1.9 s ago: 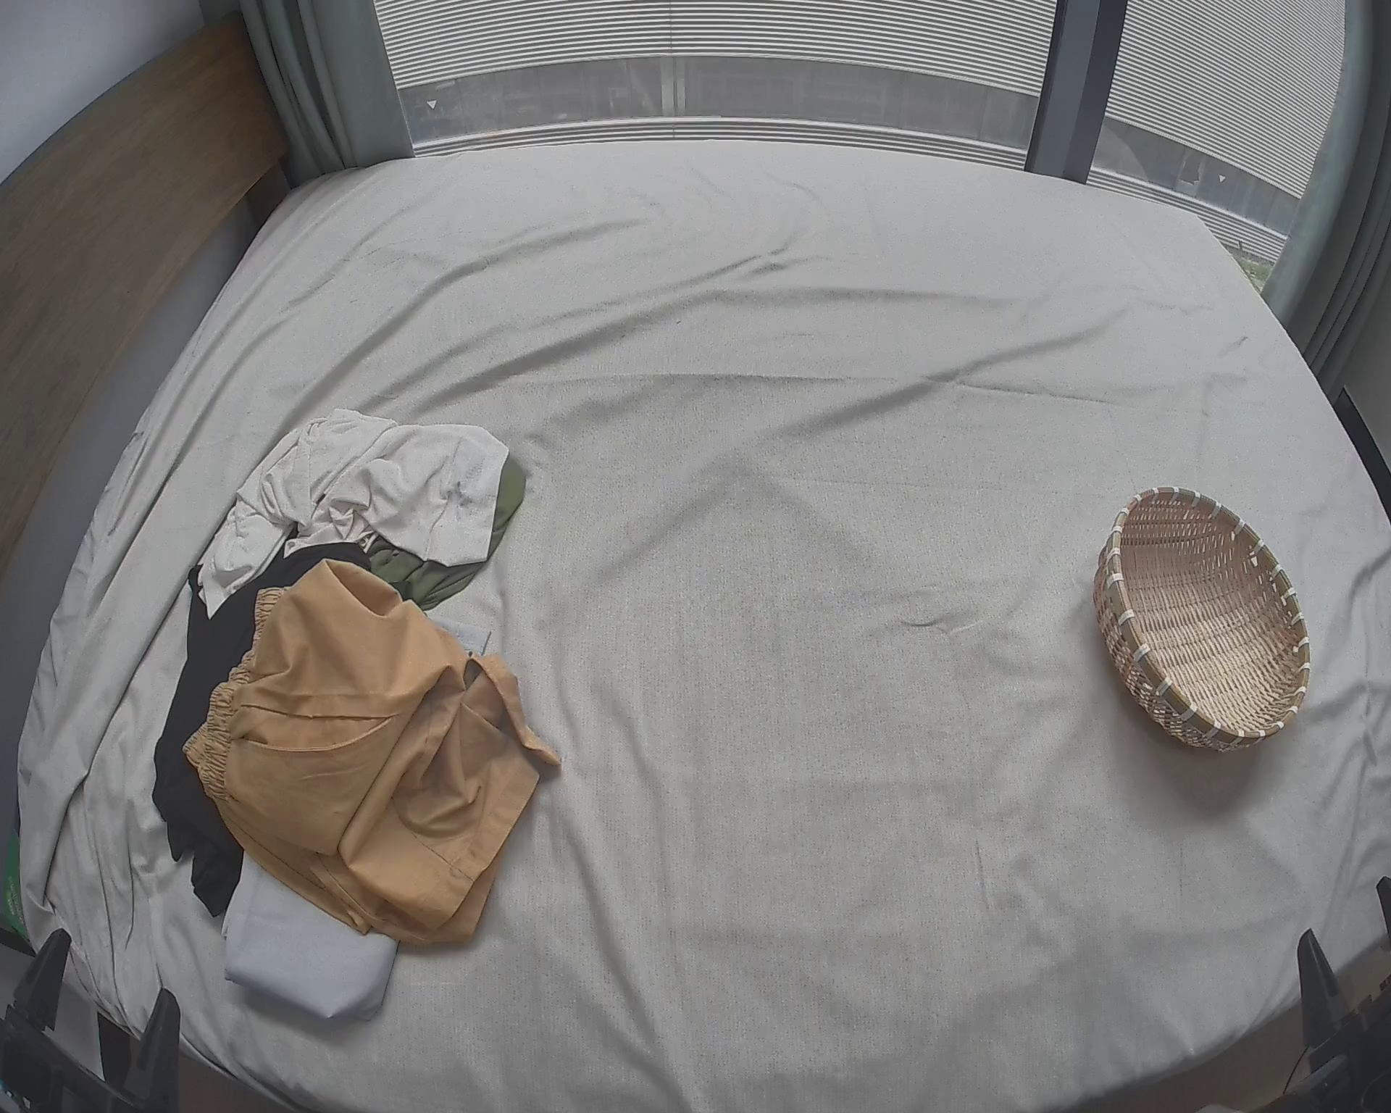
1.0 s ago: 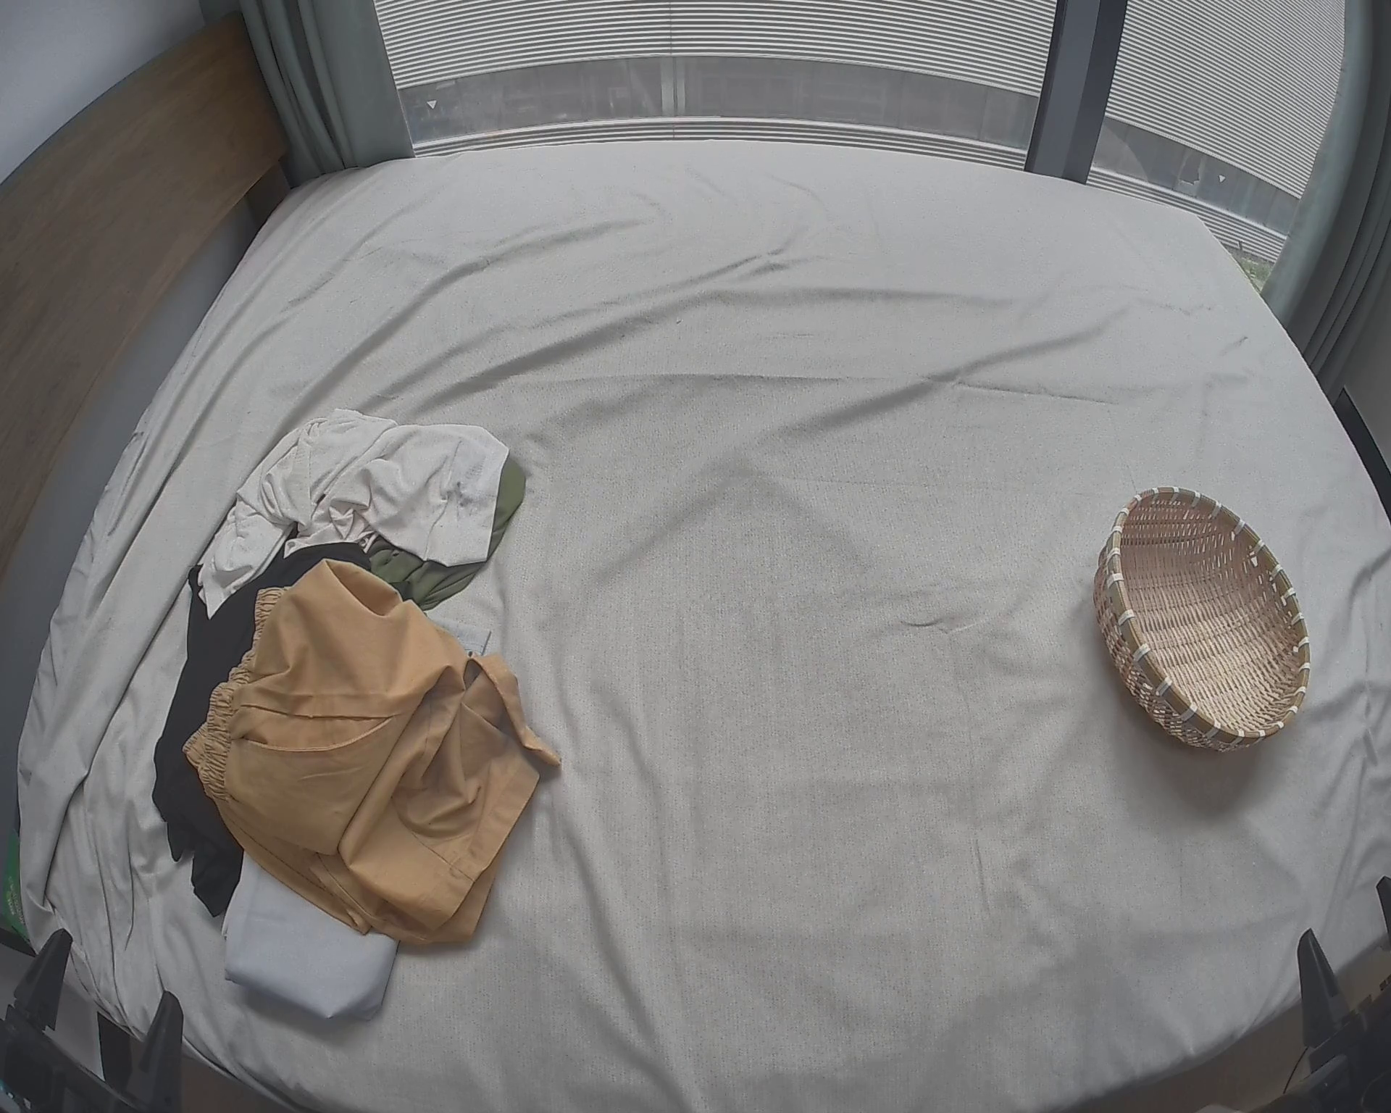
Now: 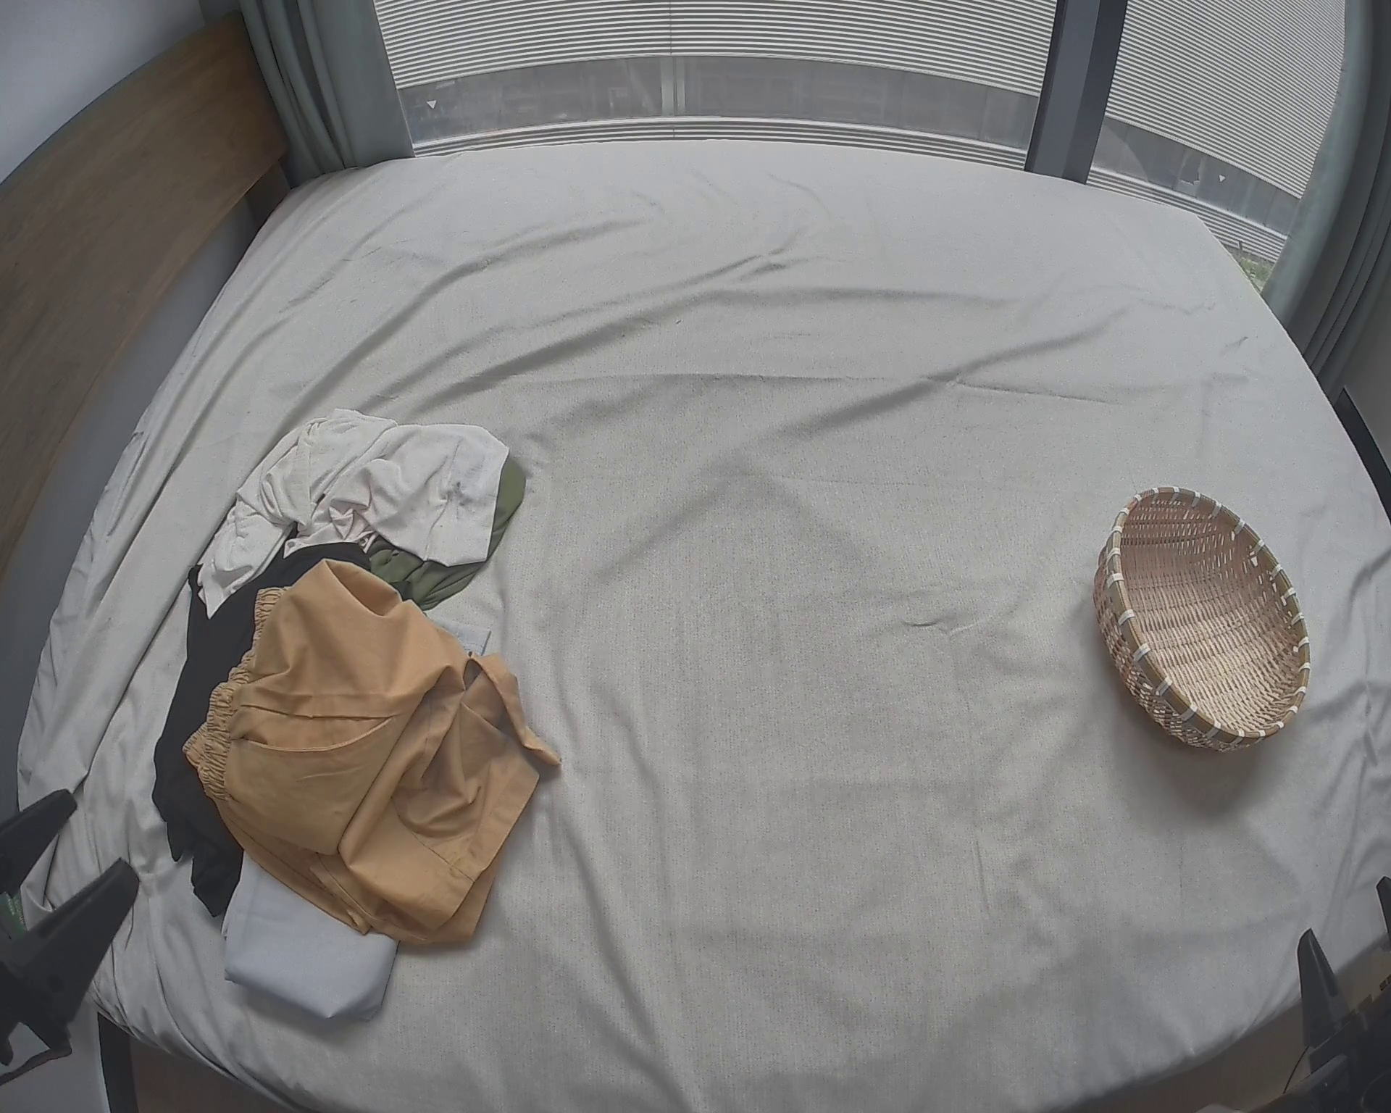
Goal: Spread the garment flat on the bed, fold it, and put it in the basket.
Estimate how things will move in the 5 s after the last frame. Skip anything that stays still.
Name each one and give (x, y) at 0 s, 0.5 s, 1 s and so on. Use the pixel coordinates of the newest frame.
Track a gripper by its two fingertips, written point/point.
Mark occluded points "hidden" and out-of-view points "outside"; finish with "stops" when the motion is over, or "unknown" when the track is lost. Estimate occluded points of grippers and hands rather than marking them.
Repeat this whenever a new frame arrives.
tan drawstring shorts: (363, 754) (363, 754) (363, 754) (363, 754) (363, 754) (363, 754) (363, 754) (363, 754) (368, 754) (386, 752) (425, 751)
robot's left gripper: (76, 793)/(127, 862) (204, 816)/(234, 814) (292, 845)/(346, 820) (325, 862)/(383, 826) (344, 910)/(406, 881) (355, 920)/(417, 892) (370, 913)/(433, 886) (381, 883)/(443, 860) (443, 888)/(448, 887) (496, 863)/(499, 861) (585, 821)/(589, 821)

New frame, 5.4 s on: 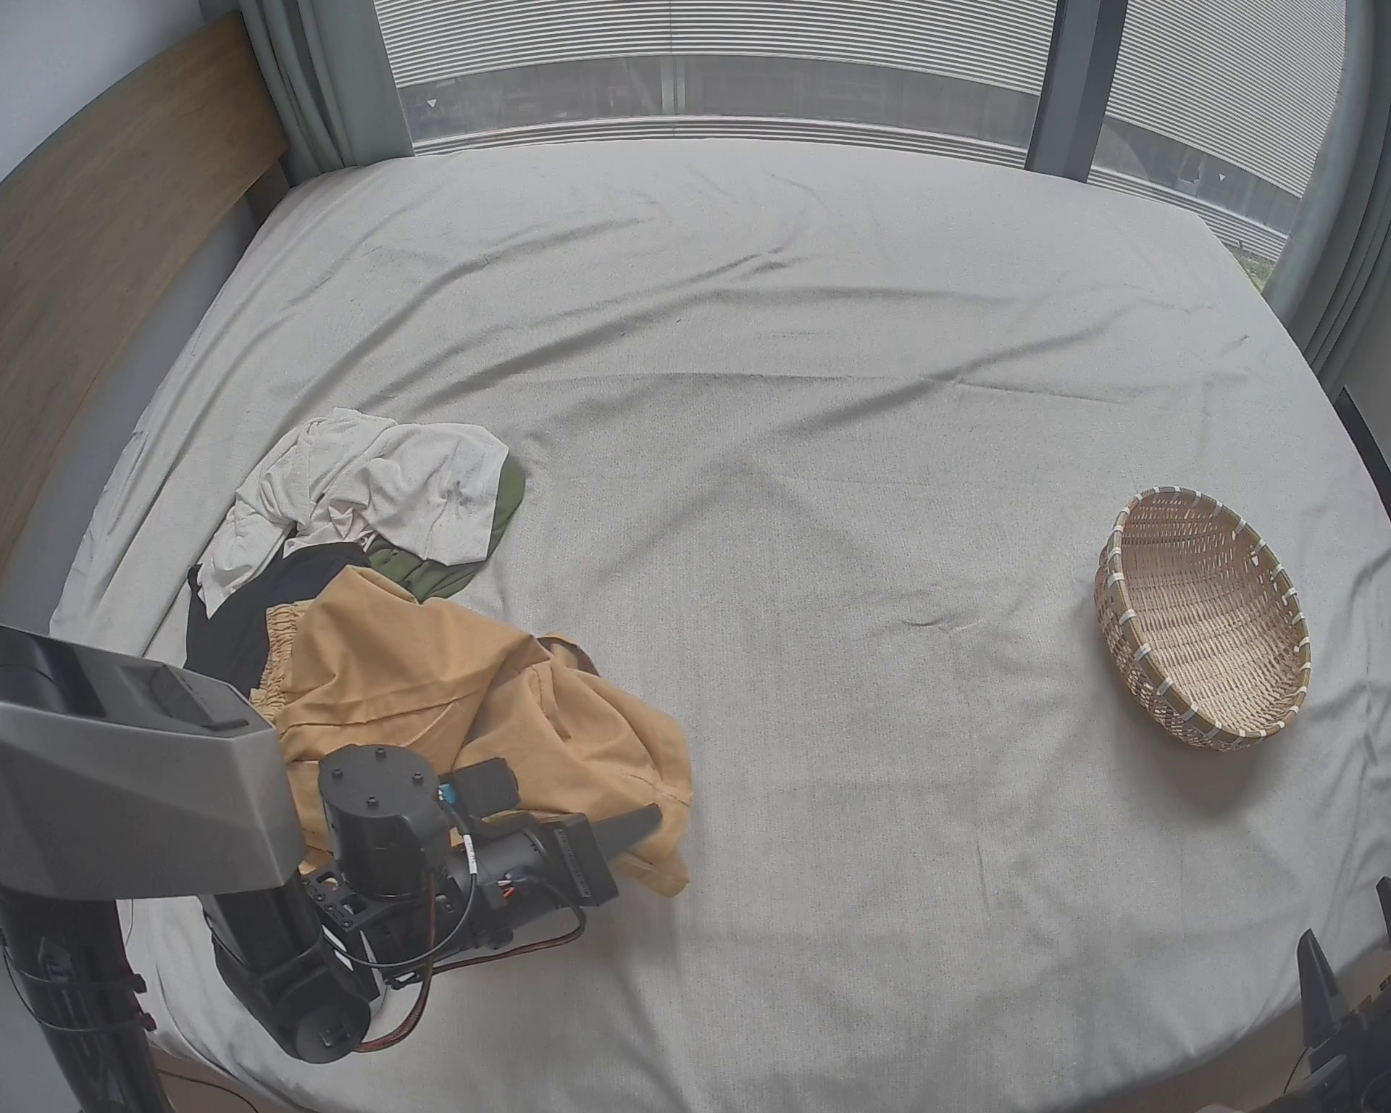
tan drawstring shorts: (456, 750) (522, 762) (587, 775) (648, 787) (691, 798) (735, 809) (731, 820) (729, 829) stops
robot's left gripper: (659, 810)/(663, 809) (751, 799)/(756, 798) (846, 824)/(851, 824) (907, 818)/(912, 818) (970, 821)/(974, 822) (999, 836)/(1004, 836) (938, 854)/(1033, 863) (859, 918)/(963, 936) (683, 880)/(785, 898) (520, 863)/(604, 868) (501, 883)/(585, 882)

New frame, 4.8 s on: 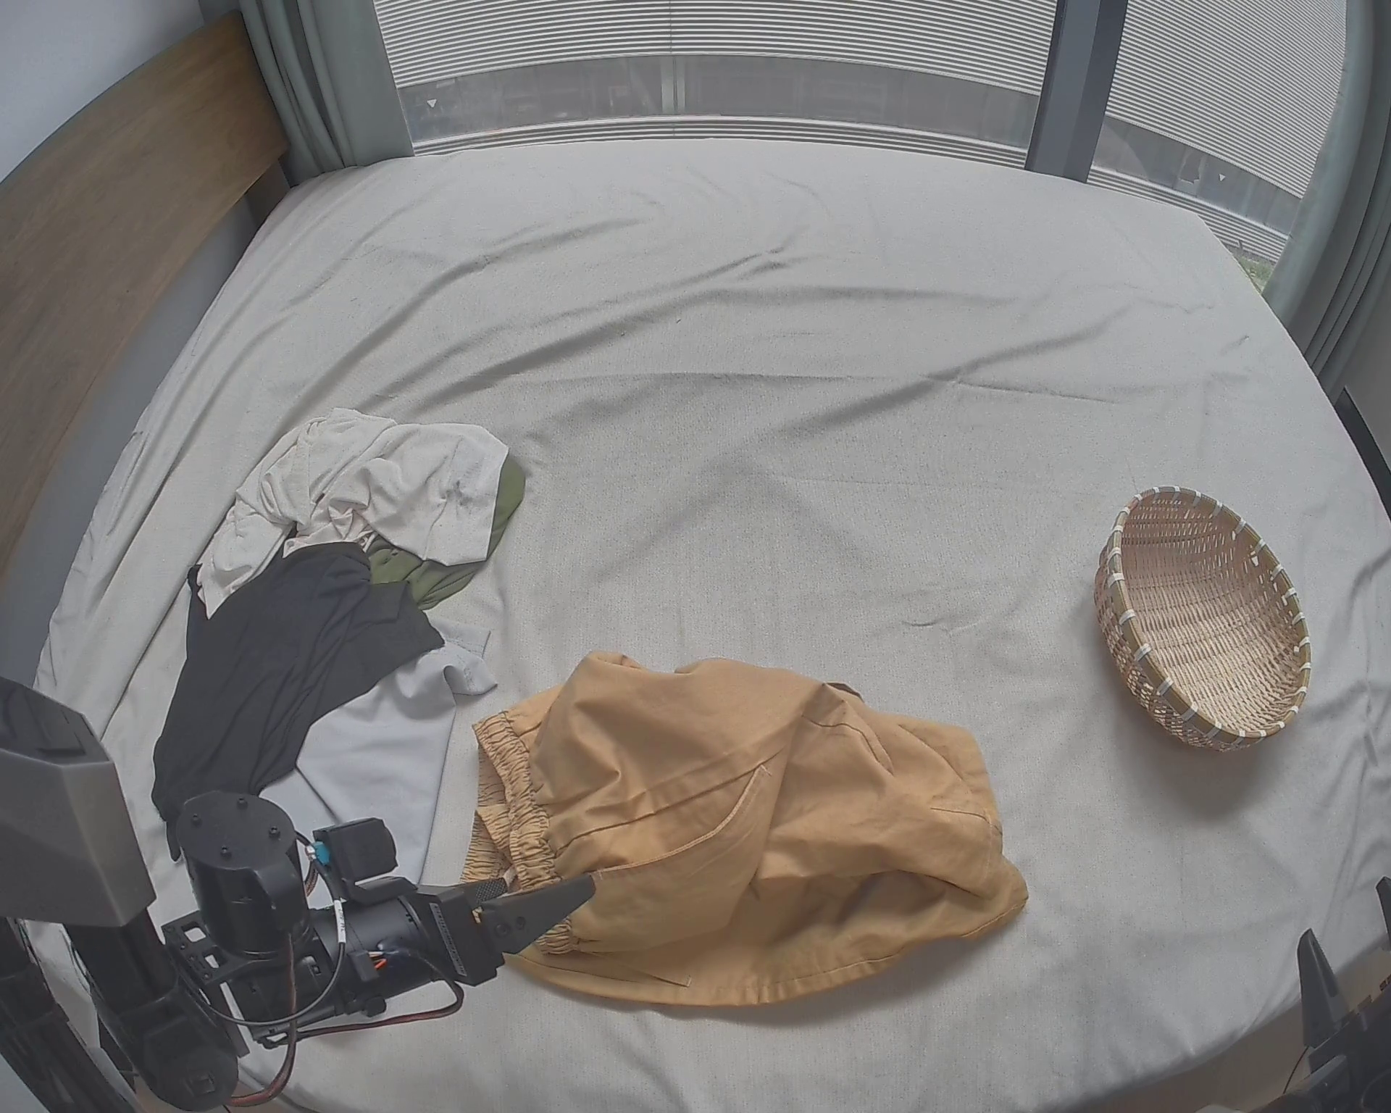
robot's left gripper: (503, 883)/(587, 885) (513, 873)/(597, 870) (534, 850)/(618, 843) (574, 842)/(657, 832) (566, 764)/(644, 744) (533, 711)/(606, 681) (577, 799)/(658, 783) (577, 855)/(662, 845) (588, 840)/(660, 829) (613, 802)/(618, 802) (596, 730)/(601, 730)

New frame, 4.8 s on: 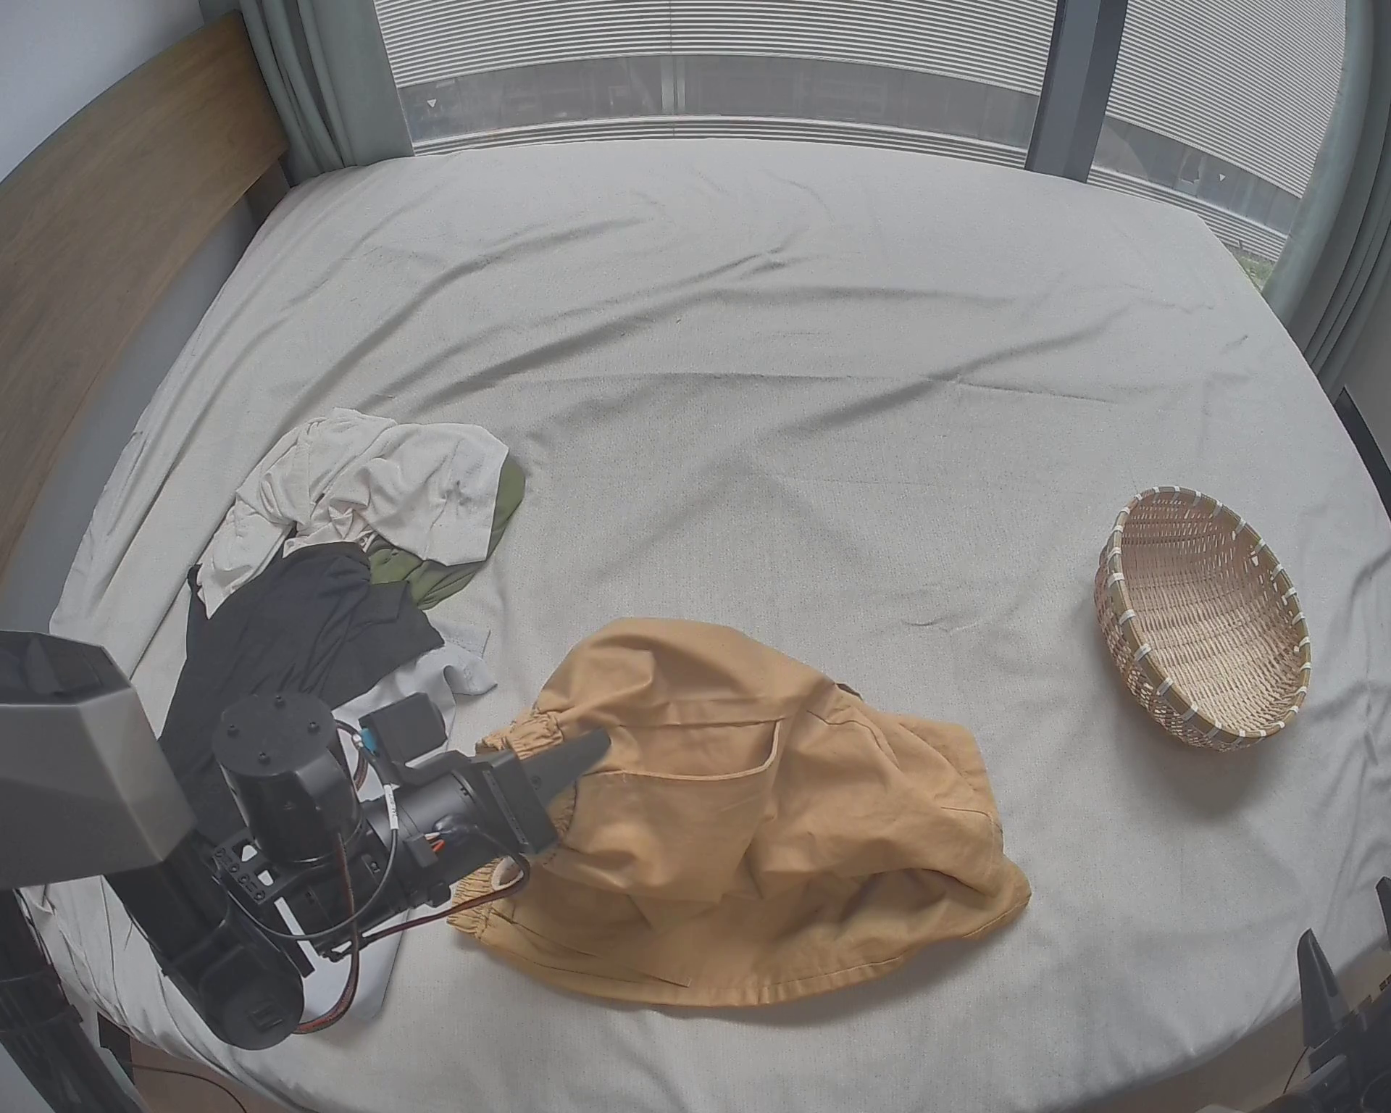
tan drawstring shorts: (728, 822) (721, 805) (714, 793) (709, 779) stops
robot's left gripper: (606, 764)/(611, 763) (566, 635)/(571, 636) (534, 608)/(538, 608) (520, 567)/(525, 567) (520, 564)/(525, 564) (520, 564)/(525, 563) (519, 561)/(523, 561) (521, 565)/(525, 564) (512, 566)/(516, 565) stops
robot's right gripper: (1313, 926)/(1385, 877) (1314, 925)/(1385, 877) (1313, 926)/(1385, 877) (1313, 926)/(1385, 877) (1319, 920)/(1390, 870) outside (1338, 598)/(1340, 609) (1217, 519)/(1226, 554) (1107, 606)/(1149, 634) (1059, 691)/(1110, 711) (1016, 755)/(1068, 784)

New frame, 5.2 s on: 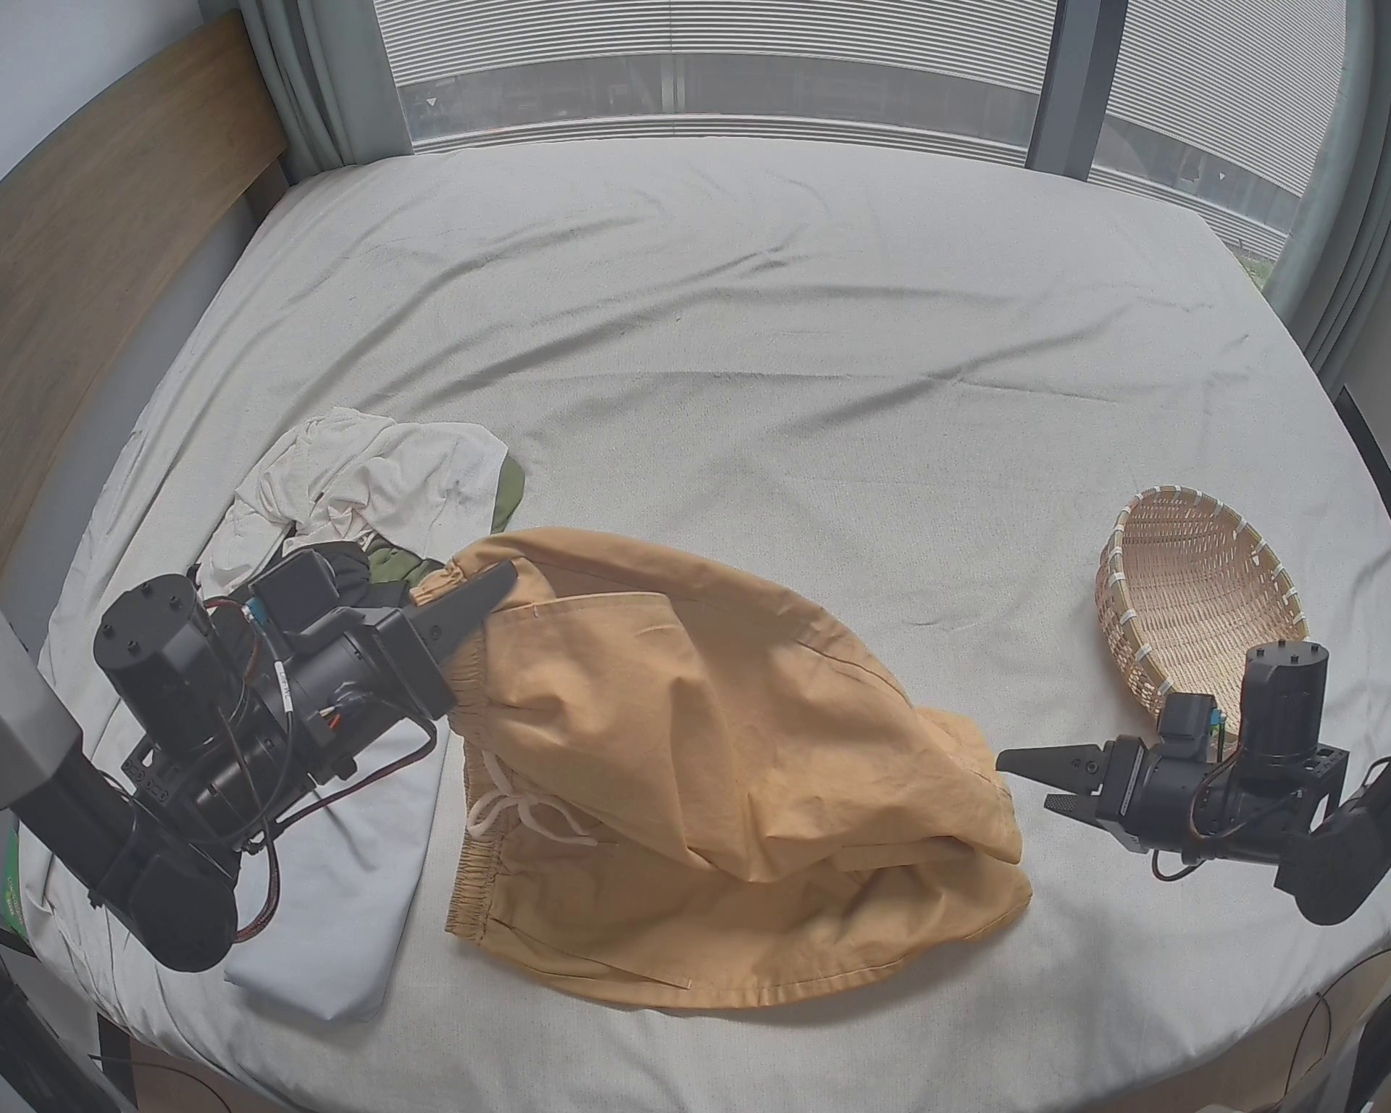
tan drawstring shorts: (706, 778) (708, 781) (711, 788) (716, 799) stops
robot's left gripper: (504, 569)/(509, 569) (507, 575)/(511, 575) (517, 601)/(521, 601) (525, 627)/(530, 627) (535, 667)/(539, 667) (525, 646)/(530, 646) stops
robot's right gripper: (999, 756)/(1046, 795) (961, 761)/(1004, 803) (946, 788)/(975, 821) (976, 766)/(978, 769) (960, 848)/(963, 848) (936, 912)/(941, 912) (945, 855)/(997, 859) (945, 823)/(995, 830) (935, 822)/(982, 825) (923, 841)/(971, 841) (904, 855)/(954, 856)

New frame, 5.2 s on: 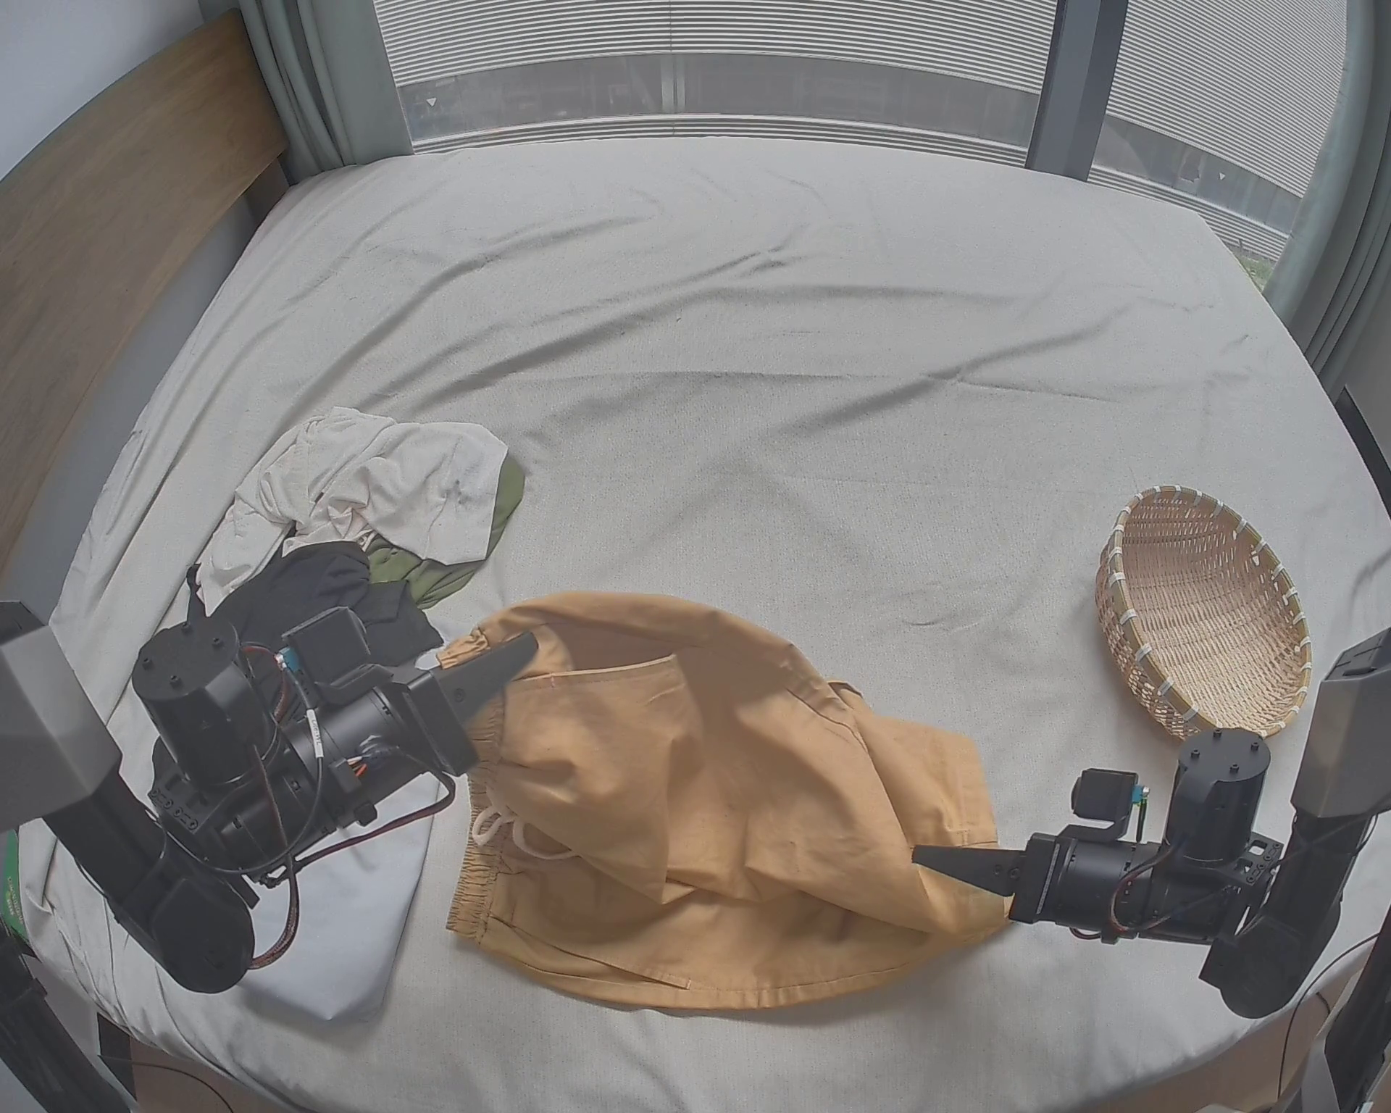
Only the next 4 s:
tan drawstring shorts: (715, 806) (719, 804) (722, 803) (724, 802) (724, 802) (724, 791) (726, 769) (718, 765) (711, 770)
robot's left gripper: (526, 640)/(531, 640) (525, 640)/(530, 640) (525, 640)/(529, 640) (526, 642)/(531, 642) (527, 642)/(531, 642) (523, 628)/(528, 628) (502, 560)/(506, 559) stops
robot's right gripper: (923, 843)/(941, 844) (970, 785)/(972, 786) (962, 774)/(987, 781) (930, 766)/(976, 779) (924, 767)/(956, 775) (950, 750)/(952, 751) (1009, 655)/(1010, 657) (969, 718)/(992, 729) (949, 731)/(986, 747)

